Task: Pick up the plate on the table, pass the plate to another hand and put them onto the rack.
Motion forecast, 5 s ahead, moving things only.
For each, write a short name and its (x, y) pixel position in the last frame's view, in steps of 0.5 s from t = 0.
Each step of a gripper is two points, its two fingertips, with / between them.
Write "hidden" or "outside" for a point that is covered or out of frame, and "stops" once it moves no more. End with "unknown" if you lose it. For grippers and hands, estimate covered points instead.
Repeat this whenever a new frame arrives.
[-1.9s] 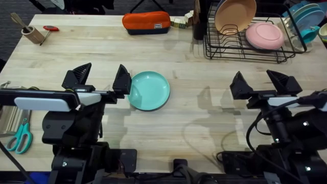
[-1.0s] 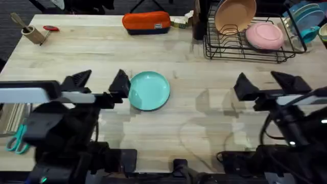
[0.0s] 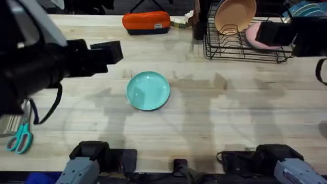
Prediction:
teal plate: (148, 90) (148, 90) (148, 90) (148, 90) (148, 90) (148, 90) (147, 90) (146, 90) (146, 89) (147, 85) (152, 71)
robot's left gripper: (78, 51)/(112, 48) (90, 59)/(120, 57) (94, 63)/(122, 62) (101, 76)/(126, 74) (107, 83)/(130, 82) (109, 83)/(131, 82) (115, 87)/(135, 87) (124, 87)/(131, 87) (129, 85)/(129, 85) (129, 77)/(129, 77) (130, 67)/(130, 67)

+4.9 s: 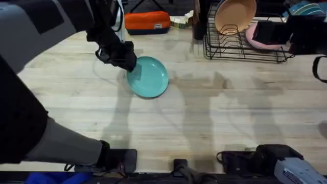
teal plate: (148, 77) (169, 44) (172, 44) (173, 44) (173, 44) (173, 44) (173, 46) (175, 43) (181, 36) (207, 26) (264, 13)
robot's left gripper: (130, 68)/(130, 68) (147, 35)/(147, 35) (150, 35)/(150, 35) (151, 34)/(151, 34) (151, 34)/(151, 34) (151, 34)/(151, 34) (149, 35)/(155, 33) (142, 38)/(163, 30) (136, 33)/(155, 21) (129, 31)/(147, 19) (123, 26)/(143, 16)
robot's right gripper: (260, 26)/(293, 26) (228, 29)/(250, 34) (207, 29)/(225, 36) (190, 36)/(208, 43) (191, 41)/(199, 43) (195, 41)/(195, 41) (195, 41)/(195, 41) (195, 40)/(195, 40) (205, 26)/(205, 26) (235, 10)/(235, 10) outside

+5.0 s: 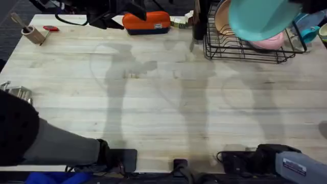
teal plate: (264, 13) (270, 8) (262, 13) (253, 17) (243, 21) (239, 27) (238, 29) stops
robot's left gripper: (123, 26)/(143, 16) (123, 26)/(143, 16) (123, 26)/(143, 16) (123, 26)/(143, 16) (123, 26)/(143, 16) (123, 26)/(143, 16) (123, 26)/(143, 16) (123, 26)/(143, 16) (123, 26)/(143, 16) (122, 26)/(142, 17) (111, 25)/(133, 20)
robot's right gripper: outside outside outside outside (245, 5)/(245, 5) (238, 15)/(238, 15) (237, 19)/(237, 15) (237, 19)/(238, 12) (245, 10)/outside (249, 8)/outside (241, 19)/outside

